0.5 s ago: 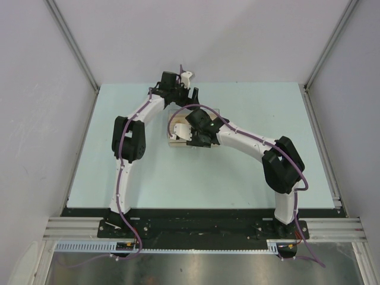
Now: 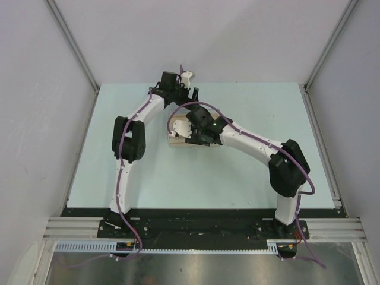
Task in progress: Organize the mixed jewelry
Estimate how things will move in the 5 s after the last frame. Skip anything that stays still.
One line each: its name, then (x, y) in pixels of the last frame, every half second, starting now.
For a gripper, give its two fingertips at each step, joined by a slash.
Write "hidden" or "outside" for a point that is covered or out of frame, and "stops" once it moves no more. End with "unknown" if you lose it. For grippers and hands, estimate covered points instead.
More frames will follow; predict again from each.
robot's left gripper: (188, 102)/(200, 107) (188, 102)/(200, 108) (188, 102)/(200, 108) (188, 102)/(200, 108) (188, 103)/(200, 108) (188, 102)/(200, 108) (187, 103)/(199, 108) (180, 98)/(194, 103) (149, 73)/(166, 76) (133, 88)/(152, 93) (123, 95)/(144, 101)
robot's right gripper: (203, 140)/(204, 132) (201, 146)/(202, 138) (201, 150)/(202, 143) (202, 148)/(203, 141) (203, 145)/(204, 138) (202, 146)/(203, 139) (200, 149)/(202, 140) (203, 147)/(207, 136) (226, 123)/(243, 108) (266, 104)/(288, 100) (267, 98)/(289, 95)

